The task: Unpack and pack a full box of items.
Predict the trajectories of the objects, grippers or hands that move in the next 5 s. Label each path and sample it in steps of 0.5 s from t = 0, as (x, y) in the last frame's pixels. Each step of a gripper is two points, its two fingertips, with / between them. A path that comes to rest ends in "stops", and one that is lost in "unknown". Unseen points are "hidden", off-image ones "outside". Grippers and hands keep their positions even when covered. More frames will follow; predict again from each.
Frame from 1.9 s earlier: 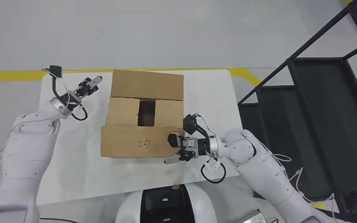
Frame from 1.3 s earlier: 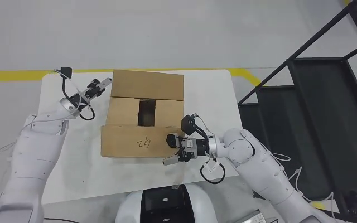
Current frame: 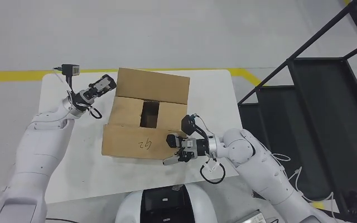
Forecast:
clear tape strip: (183, 165) (183, 165) (183, 165) (184, 165) (185, 165) (185, 165) (185, 165) (187, 162) (186, 162) (185, 161) (190, 149)
robot's left gripper: (115, 78)/(108, 81) (109, 80)/(111, 81) (120, 71)/(125, 71) (122, 73)/(117, 73) (120, 88)/(112, 89) (119, 101)/(113, 104) (121, 113)/(118, 118) (120, 117)/(117, 123) stops
robot's right gripper: (164, 164)/(167, 139) (164, 164)/(167, 139) (164, 164)/(167, 139) (164, 164)/(167, 139) (164, 164)/(167, 139) (165, 162)/(173, 140) (166, 161)/(176, 139) (181, 169)/(191, 149) (176, 171)/(187, 154) (174, 156)/(190, 146) (181, 138)/(197, 131)

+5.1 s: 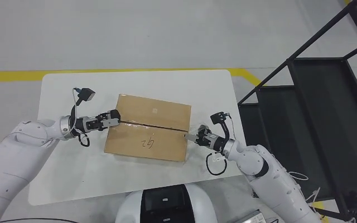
brown cardboard box: (150, 128) (160, 128) stops
clear tape strip: (191, 146) (207, 131) (206, 128) (209, 127) (210, 124) (212, 121) (213, 118) (213, 118) (213, 117) (203, 116) (190, 122)
robot's left gripper: (121, 116)/(117, 123) (121, 116)/(117, 123) (123, 110)/(115, 118) (134, 123)/(133, 130) (132, 121)/(135, 126) (132, 123)/(134, 129) (132, 125)/(134, 132) (131, 123)/(134, 128) (129, 122)/(135, 124) (129, 123)/(137, 125) (130, 123)/(138, 125)
robot's right gripper: (184, 136)/(200, 129) (197, 129)/(211, 123) (190, 137)/(205, 129) (194, 131)/(207, 126) (198, 128)/(206, 125) (211, 122)/(217, 119) (211, 117)/(216, 114) (214, 112)/(214, 111) (212, 114)/(212, 114) (196, 116)/(196, 116) (179, 123)/(179, 123)

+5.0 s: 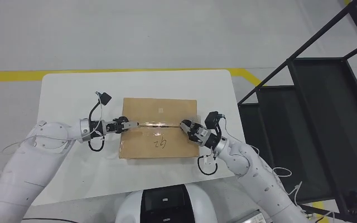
brown cardboard box: (160, 129) (156, 130) (151, 132) (144, 134) stops
clear tape strip: (190, 122) (188, 123) (181, 123) (176, 123) (176, 123) (175, 123) (176, 123) (176, 124) (177, 124) (179, 122) (182, 120)
robot's left gripper: (130, 123)/(138, 125) (129, 116)/(132, 118) (121, 114)/(121, 115) (118, 112)/(117, 113) (117, 113)/(116, 114) (118, 113)/(117, 114) stops
robot's right gripper: (179, 123)/(179, 123) (173, 136)/(185, 119) (159, 145)/(173, 123) (157, 142)/(169, 121) (161, 134)/(173, 116) (165, 137)/(179, 117) (175, 138)/(195, 109) (178, 125)/(190, 111) (180, 124)/(188, 114) (187, 113)/(187, 113) (184, 109)/(184, 108)

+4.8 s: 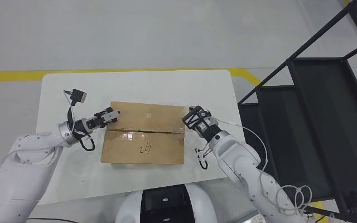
brown cardboard box: (144, 134) (144, 134) (144, 134) (144, 134) (144, 134) (144, 134) (143, 134) (139, 136) (136, 138) (133, 139) (129, 141)
clear tape strip: (182, 120) (182, 120) (180, 122) (176, 124) (167, 128) (161, 131) (155, 132) (149, 133) (145, 134) (142, 136) (138, 139)
robot's left gripper: (118, 112)/(118, 114) (121, 115)/(122, 117) (116, 122)/(120, 124) (114, 123)/(119, 125) (117, 123)/(121, 125) (116, 120)/(118, 121) (113, 118)/(113, 119) (100, 105)/(88, 102) (92, 107)/(79, 101) (97, 108)/(86, 102) (99, 108)/(88, 102)
robot's right gripper: (189, 109)/(189, 108) (184, 109)/(184, 108) (191, 105)/(191, 105) (172, 115)/(172, 115) (152, 121)/(152, 121) (143, 126)/(144, 126) (140, 130)/(140, 130) (133, 143)/(146, 117) (125, 148)/(138, 112) (123, 148)/(133, 110) (129, 156)/(140, 117)

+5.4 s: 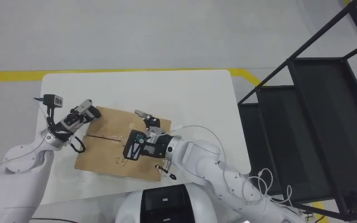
brown cardboard box: (126, 144) (125, 144) (125, 144) (134, 150) (139, 152) stops
clear tape strip: (135, 143) (134, 143) (134, 143) (142, 149) (149, 153) (149, 153) (149, 153) (149, 153) (149, 153) (149, 152) (147, 150)
robot's left gripper: (100, 108)/(89, 102) (89, 102)/(81, 95) (93, 113)/(90, 102) (106, 115)/(106, 105) (94, 102)/(88, 90) (74, 106)/(63, 95) (75, 107)/(64, 96) (73, 107)/(61, 97) (75, 107)/(64, 96) stops
robot's right gripper: (124, 149)/(140, 108) (124, 145)/(140, 104) (129, 158)/(143, 116) (145, 162)/(155, 123) (158, 173)/(159, 143) (159, 177)/(160, 143) (152, 165)/(155, 146) (152, 156)/(152, 155) (136, 157)/(136, 156) (122, 142)/(122, 142) (117, 132)/(117, 132)

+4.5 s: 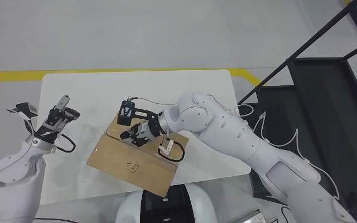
brown cardboard box: (139, 152) (138, 151) (137, 149) (131, 149) (128, 148) (131, 149) (134, 149) (137, 150) (138, 151) (138, 151) (138, 142)
clear tape strip: (149, 152) (147, 150) (146, 148) (138, 147) (135, 147) (138, 147) (141, 148) (143, 149) (145, 149) (145, 149) (145, 141)
robot's left gripper: (76, 107)/(66, 97) (76, 109)/(66, 98) (78, 108)/(68, 98) (78, 108)/(68, 98) (65, 115)/(60, 99) (101, 113)/(102, 98) (121, 102)/(123, 89) (88, 110)/(81, 97) (95, 116)/(90, 104) (99, 115)/(94, 103) (100, 116)/(95, 103)
robot's right gripper: (122, 142)/(122, 142) (117, 132)/(117, 132) (113, 143)/(121, 123) (105, 140)/(120, 101) (113, 137)/(128, 99) (130, 135)/(148, 98) (148, 129)/(168, 95) (140, 138)/(152, 101) (138, 130)/(140, 89) (140, 122)/(140, 80) (145, 111)/(146, 69)

